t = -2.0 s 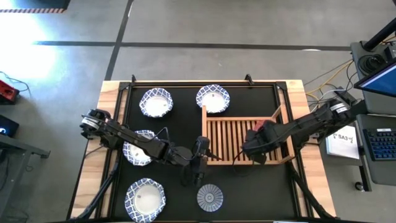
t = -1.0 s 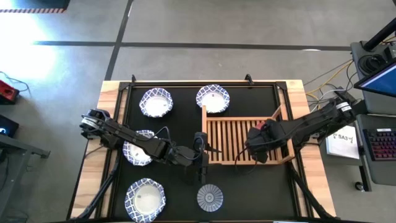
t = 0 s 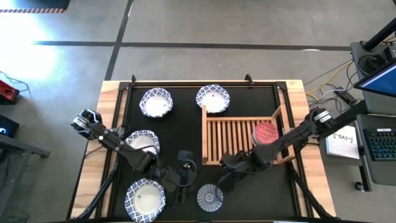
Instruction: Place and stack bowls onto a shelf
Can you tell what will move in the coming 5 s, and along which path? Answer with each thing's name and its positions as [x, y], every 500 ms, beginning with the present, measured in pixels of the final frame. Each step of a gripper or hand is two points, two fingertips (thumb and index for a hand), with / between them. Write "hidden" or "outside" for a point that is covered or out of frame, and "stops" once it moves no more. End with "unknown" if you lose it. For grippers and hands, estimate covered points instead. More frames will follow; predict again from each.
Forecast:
grey striped bowl: [210, 198] [211, 197] [212, 197] [214, 198] [224, 193] [246, 170] [262, 149] [264, 135] [266, 134] stops
left gripper: [196, 179]/[195, 181] [191, 183]/[191, 185] [187, 187]/[186, 189] [184, 190]/[184, 191] [184, 189]/[184, 191] [186, 189]/[185, 191] [187, 185]/[187, 187] [189, 178]/[188, 182] [192, 171]/[190, 181] [194, 164]/[192, 181] [195, 162]/[192, 180]
right gripper: [226, 189]/[218, 181] [223, 194]/[215, 187] [219, 199]/[212, 192] [218, 203]/[212, 197] [227, 196]/[222, 191] [248, 173]/[243, 168] [264, 150]/[259, 146] [264, 135]/[259, 131] [265, 133]/[260, 129] [267, 132]/[261, 127] [265, 127]/[257, 122]

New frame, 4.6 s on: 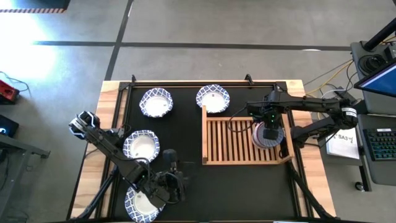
blue and white patterned bowl: [156, 103] [156, 103] [156, 103] [156, 103] [156, 103] [156, 103] [155, 102] [158, 100] [170, 95] [190, 111] [201, 143]
left gripper: [194, 163]/[192, 181] [195, 162]/[192, 180] [192, 145]/[194, 163] [190, 128]/[196, 145] [185, 112]/[194, 122] [169, 107]/[181, 111] [164, 106]/[172, 110] [166, 106]/[169, 108] [172, 103]/[174, 105] [182, 123]/[183, 125] [185, 153]/[184, 156]
right gripper: [267, 131]/[261, 126] [265, 126]/[256, 121] [261, 125]/[253, 119] [256, 123]/[249, 118] [254, 122]/[247, 116] [254, 122]/[247, 116] [254, 122]/[247, 116] [254, 122]/[247, 116] [252, 122]/[245, 116] [239, 128]/[234, 118] [231, 144]/[227, 132]

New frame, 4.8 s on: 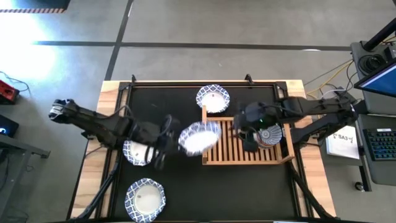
blue and white patterned bowl: [200, 138] [202, 152] [203, 165] [203, 167] [205, 161] [218, 148] [226, 138] [224, 138] [224, 137] [225, 139] [225, 141]
left gripper: [184, 149]/[184, 151] [186, 161]/[185, 163] [187, 170]/[186, 172] [188, 168]/[185, 172] [190, 158]/[185, 167] [192, 132]/[191, 146] stops
right gripper: [233, 137]/[230, 125] [229, 154]/[223, 143] [224, 168]/[218, 160] [221, 169]/[219, 167] [222, 165]/[220, 163] [228, 153]/[226, 150] [228, 147]/[227, 144] [221, 150]/[219, 148] [220, 150]/[218, 147] [221, 152]/[218, 147] [221, 154]/[214, 144]

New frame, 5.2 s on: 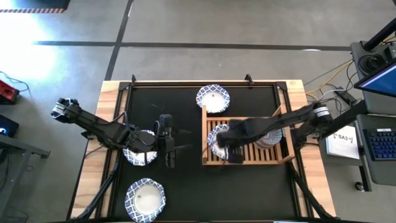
blue and white patterned bowl: [213, 99] [213, 99] [213, 99] [213, 99] [213, 98] [217, 89] [222, 80] [232, 91] [232, 118] [230, 133] [228, 138]
left gripper: [192, 132]/[192, 146] [191, 130]/[192, 144] [188, 128]/[190, 142] [188, 128]/[189, 141] [187, 128]/[188, 141] [186, 129]/[187, 141] stops
right gripper: [219, 151]/[213, 142] [226, 112]/[219, 103] [228, 103]/[221, 97] [227, 100]/[222, 97] [226, 97]/[223, 96] [232, 89]/[230, 88] [239, 81]/[236, 80] [248, 90]/[245, 88] [246, 112]/[244, 111] [244, 126]/[242, 125] [241, 131]/[239, 129]

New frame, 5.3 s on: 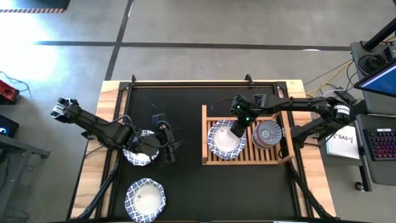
blue and white patterned bowl: [141, 147] [141, 147] [141, 147] [141, 147] [141, 147] [141, 147] [140, 146] [141, 144] [160, 138] [176, 135] [188, 147]
left gripper: [184, 129]/[186, 141] [183, 129]/[185, 141] [177, 129]/[181, 140] [157, 134]/[168, 141] [150, 143]/[161, 149] [146, 149]/[157, 156] [144, 151]/[151, 157] [147, 152]/[149, 154] [159, 149]/[161, 151] [170, 148]/[172, 150] [180, 158]/[182, 160]
right gripper: [240, 131]/[237, 130] [239, 130]/[232, 130] [237, 127]/[228, 127] [233, 119]/[223, 118] [233, 119]/[224, 118] [233, 120]/[224, 118] [233, 120]/[224, 118] [233, 120]/[224, 118] [233, 123]/[223, 120] [229, 130]/[221, 124] [224, 149]/[216, 140]

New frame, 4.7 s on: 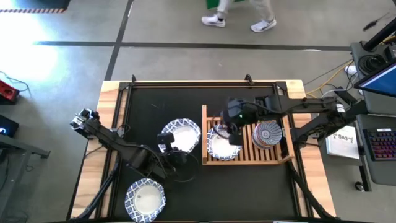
blue and white patterned bowl: [179, 138] [193, 153] [202, 157] [206, 159] [212, 157] [224, 148] [226, 142] stops
left gripper: [173, 150]/[174, 152] [184, 163]/[186, 165] [190, 165]/[192, 168] [193, 166]/[196, 170] [199, 160]/[204, 172] [202, 149]/[204, 163] [199, 146]/[200, 160] [188, 151]/[192, 162] [176, 163]/[183, 173] [161, 182]/[171, 189] [150, 198]/[163, 205]
right gripper: [226, 134]/[219, 125] [223, 160]/[215, 150] [222, 166]/[213, 157] [219, 166]/[217, 164] [224, 165]/[222, 163] [228, 158]/[226, 156] [222, 155]/[220, 153] [219, 154]/[216, 150] [220, 155]/[214, 147] [223, 153]/[218, 143] [223, 153]/[218, 143]
passer-by's hand: outside outside outside outside outside outside outside outside outside [349, 13]/[352, 17] [330, 6]/[334, 10]

